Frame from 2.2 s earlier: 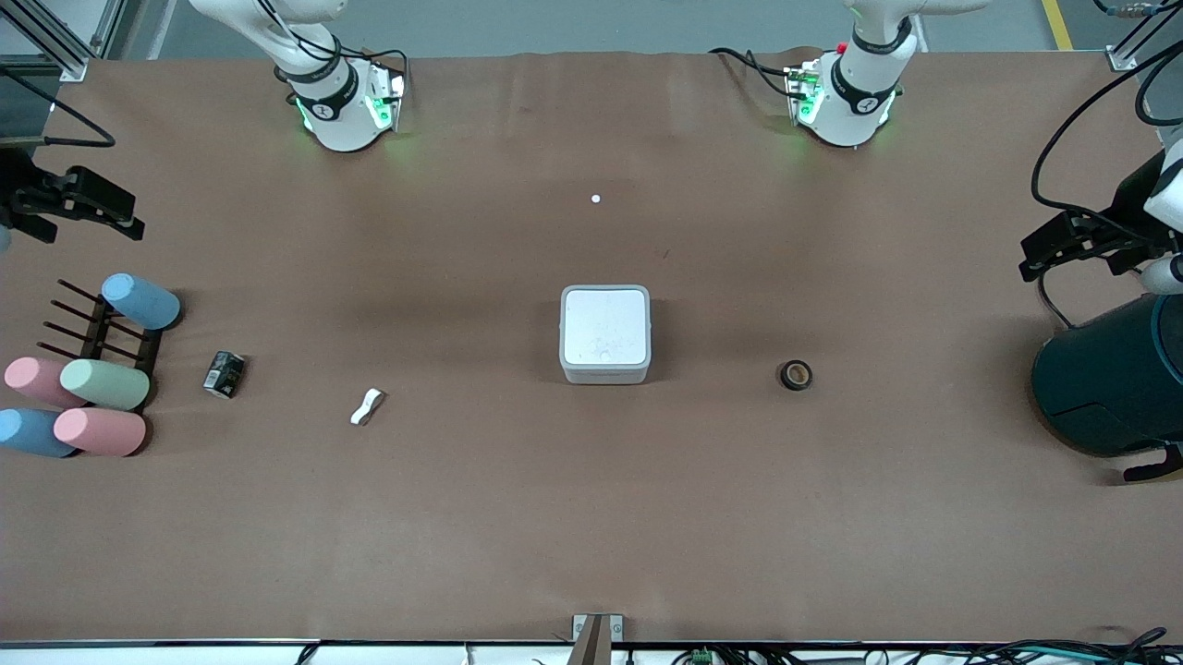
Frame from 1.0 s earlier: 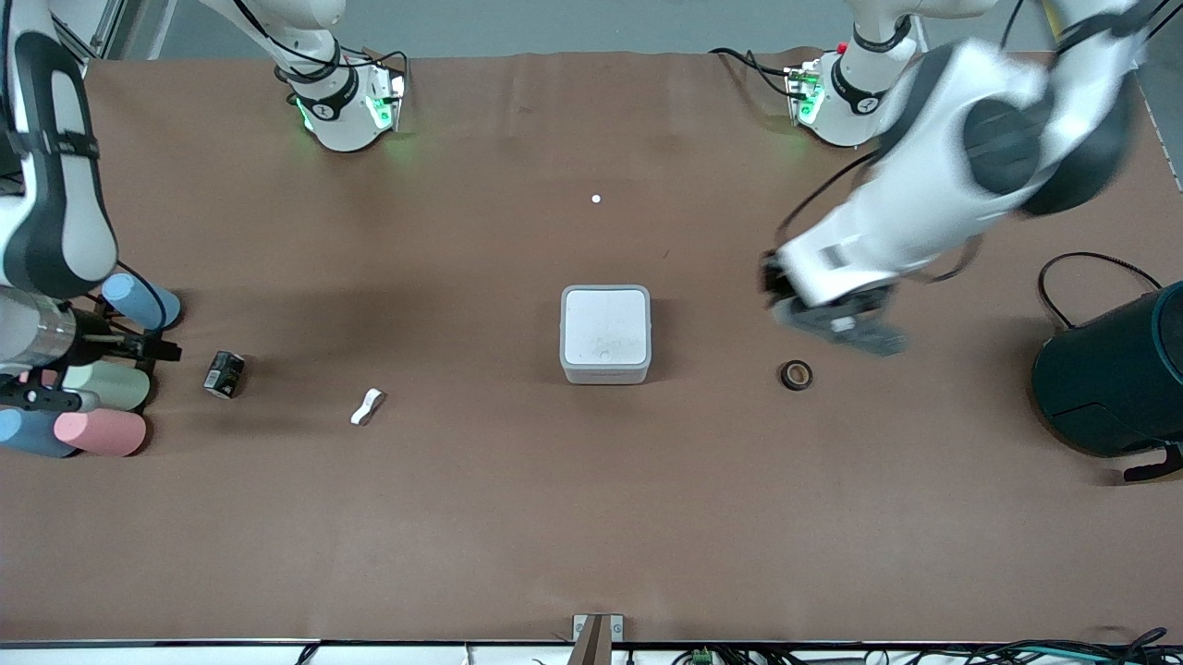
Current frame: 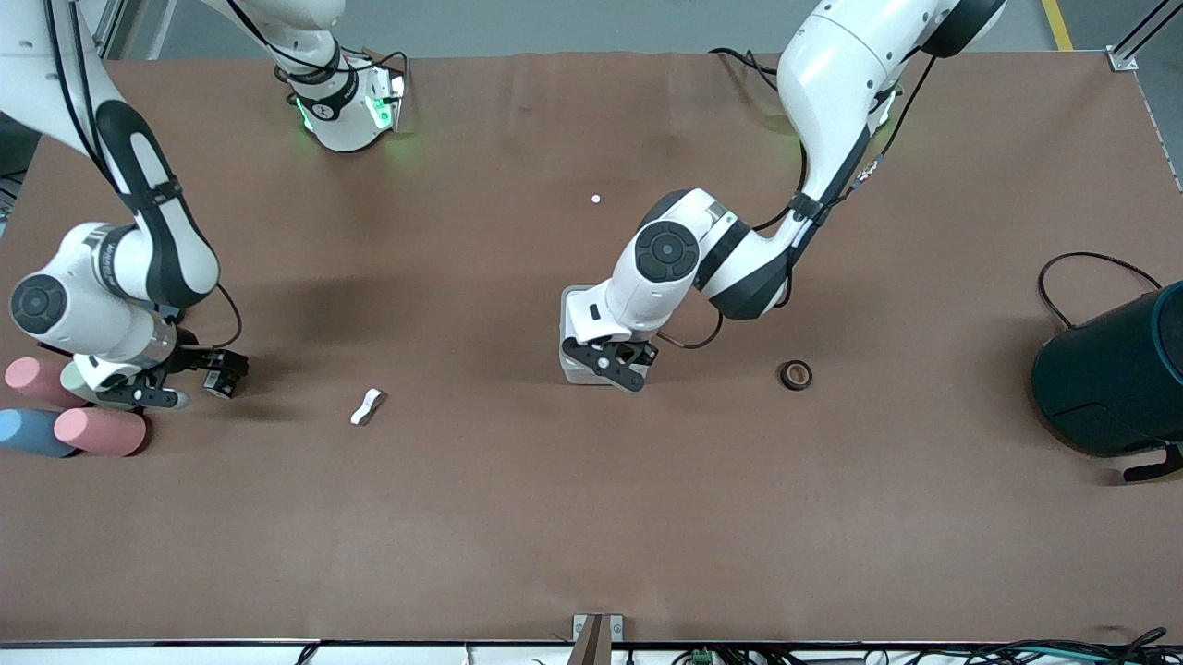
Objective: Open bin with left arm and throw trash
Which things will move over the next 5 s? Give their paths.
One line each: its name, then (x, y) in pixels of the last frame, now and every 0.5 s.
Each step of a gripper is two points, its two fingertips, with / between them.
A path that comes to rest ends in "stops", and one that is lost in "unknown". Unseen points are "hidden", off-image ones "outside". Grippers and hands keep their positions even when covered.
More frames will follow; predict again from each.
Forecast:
small black box: (225, 373) (225, 373) (250, 382) (358, 376) (521, 361) (598, 347) (603, 331) (612, 324) (623, 322) (619, 320) hidden
robot's left gripper: (605, 355)/(606, 355) (609, 352)/(610, 352) (748, 385)/(759, 388) (764, 385)/(807, 404) (771, 375)/(816, 395) (781, 363)/(821, 381) (779, 363)/(815, 379) (782, 370)/(807, 381) (745, 374)/(772, 386) (646, 329)/(674, 338) (633, 336)/(661, 343)
robot's right gripper: (195, 365)/(241, 370) (223, 368)/(251, 371) (232, 375)/(242, 376) (352, 358)/(364, 356) (519, 349)/(531, 345) (601, 338)/(612, 336) (591, 321)/(605, 319) (560, 328)/(608, 323) (464, 364)/(522, 358) (391, 394)/(445, 394) (356, 391)/(402, 398)

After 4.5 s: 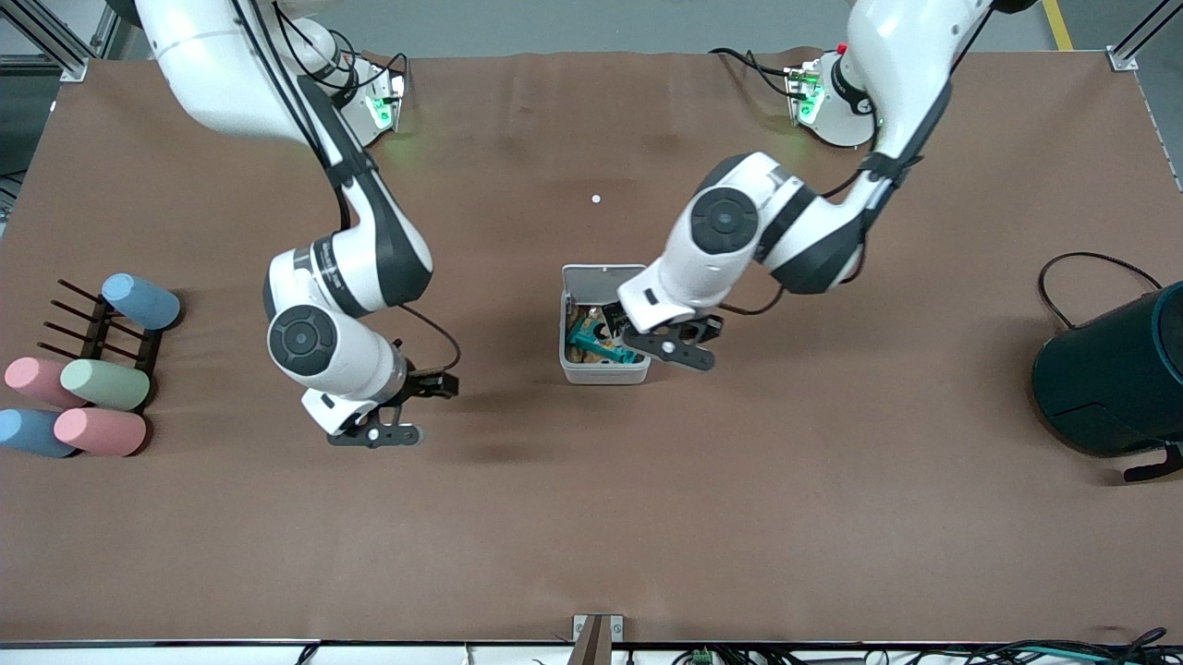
small white scrap: hidden (366, 406) (366, 406) (366, 406) (373, 408) (398, 395) hidden hidden hidden hidden (575, 327)
robot's left gripper: (647, 330)/(675, 339) (633, 336)/(661, 343) (622, 335)/(649, 340) (611, 333)/(659, 341) (612, 339)/(665, 347) (692, 379)/(751, 376) (838, 379)/(901, 364) (937, 309)/(1009, 299) (982, 263)/(1060, 260) stops
robot's right gripper: (392, 394)/(445, 393) (356, 391)/(402, 398) (344, 399)/(372, 405) (355, 400)/(377, 405) (368, 401)/(372, 402) (391, 388)/(392, 388) (505, 346)/(506, 346) (574, 317)/(575, 317) (589, 319)/(591, 319) (580, 317)/(604, 317) (575, 323)/(598, 324)

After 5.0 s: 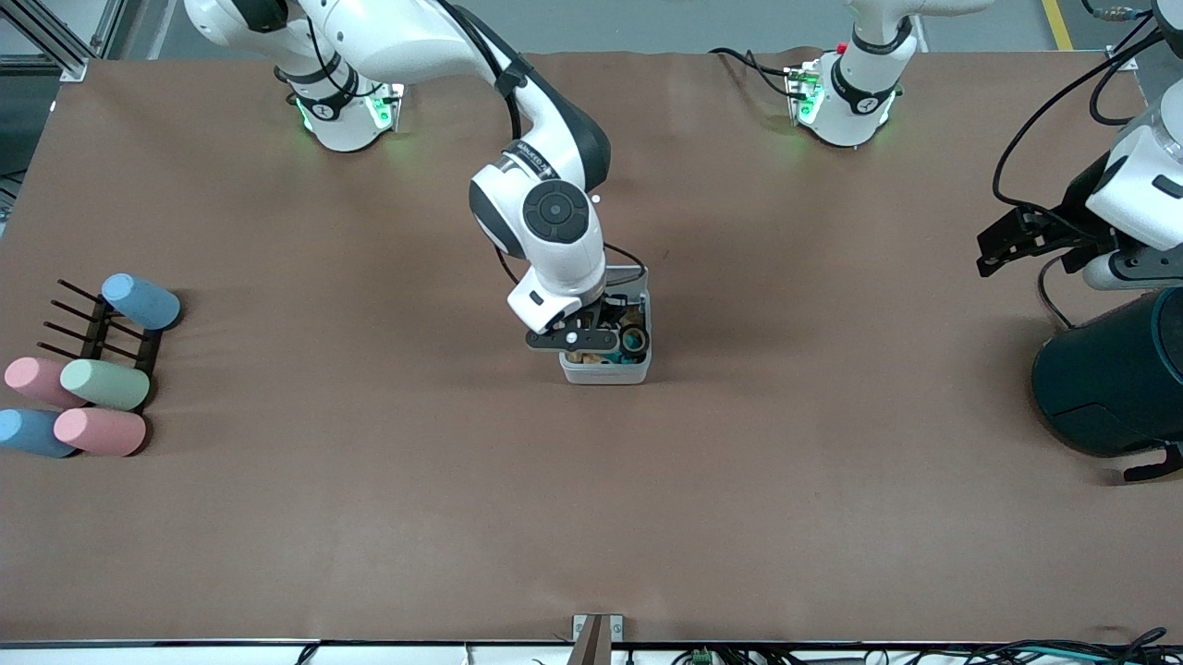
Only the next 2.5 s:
robot's right gripper: (574, 323)/(598, 324) (487, 334)/(515, 334) (263, 309)/(334, 299) (84, 238)/(171, 233) (41, 202)/(126, 199) (25, 218)/(111, 217)

